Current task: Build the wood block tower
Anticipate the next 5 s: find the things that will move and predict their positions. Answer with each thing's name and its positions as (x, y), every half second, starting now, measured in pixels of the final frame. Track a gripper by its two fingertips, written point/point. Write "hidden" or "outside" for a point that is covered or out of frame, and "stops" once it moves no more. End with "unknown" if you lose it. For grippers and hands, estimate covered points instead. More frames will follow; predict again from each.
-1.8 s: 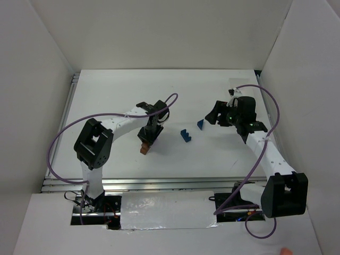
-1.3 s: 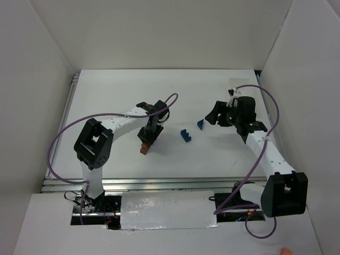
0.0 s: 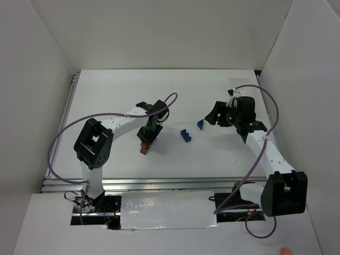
blue notched block: (185, 135) (185, 135) (185, 135) (185, 135) (185, 135) (185, 135) (185, 135) (181, 130) (178, 128) (178, 136) hidden
robot's left gripper: (143, 141)/(149, 145) (144, 141)/(150, 145) (142, 140)/(151, 146) (140, 137)/(155, 145) (139, 109)/(157, 113) (128, 118)/(145, 118) (130, 120)/(147, 120) (141, 120)/(156, 122) (152, 121)/(161, 136) (168, 122)/(168, 143) (178, 129)/(174, 147)
robot's right gripper: (206, 118)/(216, 119) (206, 118)/(216, 119) (206, 118)/(216, 119) (205, 118)/(216, 119) (193, 124)/(209, 122) (184, 137)/(198, 133) (185, 138)/(192, 136) (181, 134)/(186, 133) (179, 134)/(180, 133) (178, 137)/(179, 138) (177, 139)/(177, 140)

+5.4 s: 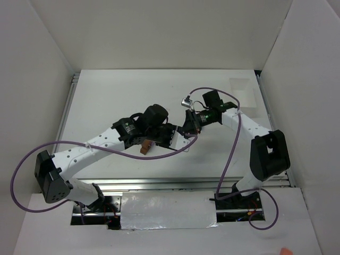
robot's left gripper: (178, 134)/(176, 143) (180, 131)/(179, 139) (174, 126)/(179, 132) (162, 135)/(168, 138) (158, 143)/(164, 146) (156, 144)/(162, 147) (154, 144)/(160, 147) stops
robot's right gripper: (177, 138)/(177, 139) (181, 133)/(182, 133) (208, 118)/(216, 120) (211, 119)/(220, 122) (212, 119)/(221, 123) (211, 120)/(220, 123) (211, 120)/(220, 124) (211, 121)/(220, 124) (211, 121)/(220, 125) (210, 122)/(219, 126) (209, 123)/(218, 127)

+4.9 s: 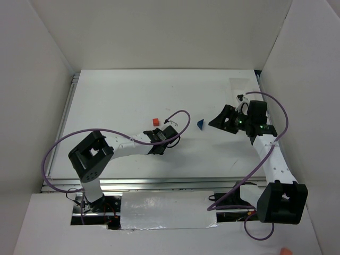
robot's left gripper: (152, 144)/(158, 148) (152, 144)/(158, 148) (152, 145)/(158, 148) (152, 145)/(158, 148) (153, 145)/(159, 149) (153, 144)/(160, 148) (156, 142)/(163, 146) (162, 146)/(163, 147) (160, 149)/(161, 149) stops

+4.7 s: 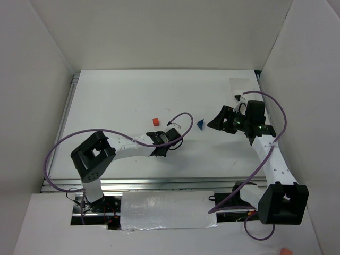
robot's left gripper: (158, 148)/(159, 149) (158, 148)/(159, 148) (158, 147)/(159, 148) (157, 147)/(159, 148) (162, 140)/(170, 145) (133, 115)/(150, 116) (128, 116)/(144, 114) (148, 113)/(165, 115) (145, 119)/(161, 121) (156, 114)/(165, 126) (154, 105)/(155, 120)
robot's right gripper: (208, 124)/(217, 127) (208, 124)/(217, 127) (208, 125)/(217, 127) (208, 125)/(217, 127) (209, 123)/(220, 126) (214, 121)/(228, 124) (201, 120)/(218, 123) (206, 120)/(222, 124) (209, 121)/(226, 126) (207, 123)/(223, 127) (207, 122)/(223, 125)

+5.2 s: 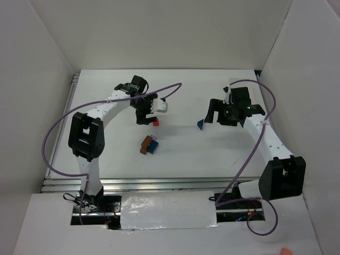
red cube: (156, 122) (156, 122) (156, 122) hidden (158, 121) (162, 125) (164, 122) (160, 118) (146, 124) (145, 127) (153, 123)
robot's left gripper: (150, 109)/(149, 124) (156, 112)/(153, 127) (160, 113)/(160, 125) (157, 118)/(158, 126) (160, 117)/(160, 123) (167, 127)/(164, 135) (164, 129)/(162, 136) (156, 110)/(164, 111) (140, 123)/(147, 120) (141, 127)/(147, 123) (145, 129)/(152, 130)
robot's right gripper: (205, 121)/(221, 124) (204, 124)/(220, 126) (206, 124)/(223, 126) (207, 124)/(224, 126) (208, 126)/(224, 127) (197, 128)/(210, 126) (193, 128)/(205, 124) (196, 126)/(209, 125) stops

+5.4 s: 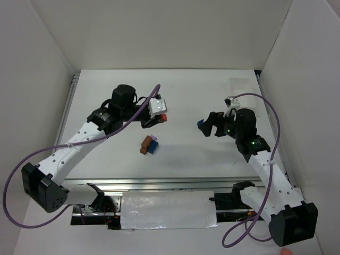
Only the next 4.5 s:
red cube: (163, 118) (156, 117) (155, 116) (155, 119) (155, 120) (155, 120) (154, 120) (153, 121) (154, 121) (157, 121)
robot's left gripper: (162, 113)/(164, 121) (159, 115)/(156, 123) (155, 107)/(153, 115) (156, 114)/(153, 122) (157, 116)/(154, 124) (156, 116)/(154, 124) (155, 116)/(153, 124) (155, 116)/(152, 125) (154, 117)/(151, 125) (158, 106)/(151, 126)
robot's right gripper: (199, 126)/(213, 124) (193, 131)/(205, 124) (177, 133)/(186, 119) (163, 130)/(168, 115) (151, 129)/(155, 113) (150, 124)/(153, 114) (150, 125)/(153, 115) (149, 132)/(152, 118) (149, 126)/(151, 118) (158, 126)/(160, 119)

